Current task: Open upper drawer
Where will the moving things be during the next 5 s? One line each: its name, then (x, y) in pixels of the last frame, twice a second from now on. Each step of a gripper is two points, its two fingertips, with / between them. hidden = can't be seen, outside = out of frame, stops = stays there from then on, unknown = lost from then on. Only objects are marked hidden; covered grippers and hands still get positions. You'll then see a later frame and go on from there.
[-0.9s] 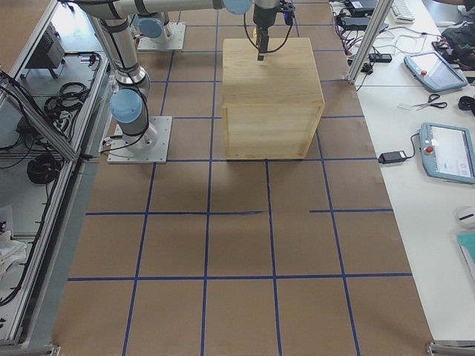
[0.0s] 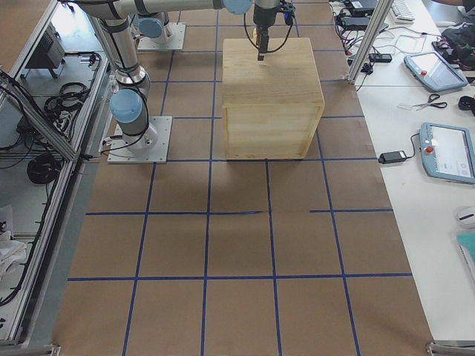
right gripper: outside outside outside outside (275, 33)/(278, 33) (273, 38)/(276, 38) (270, 42)/(273, 42) (268, 45)/(271, 45) stops

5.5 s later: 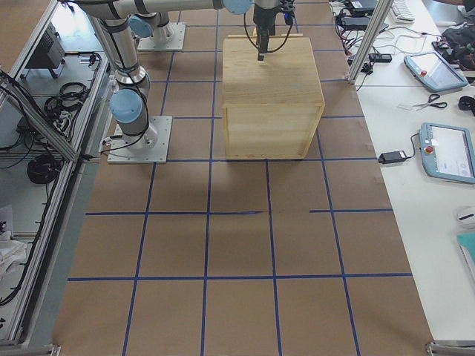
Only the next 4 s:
light wooden drawer: (267, 61) (267, 55) (266, 50) (266, 45) (265, 41) (265, 38) stops
right gripper: (264, 41)/(267, 41) (264, 36)/(267, 36) (264, 30)/(267, 30) (263, 26)/(266, 26) (263, 23)/(266, 23) (262, 20)/(265, 20) stops

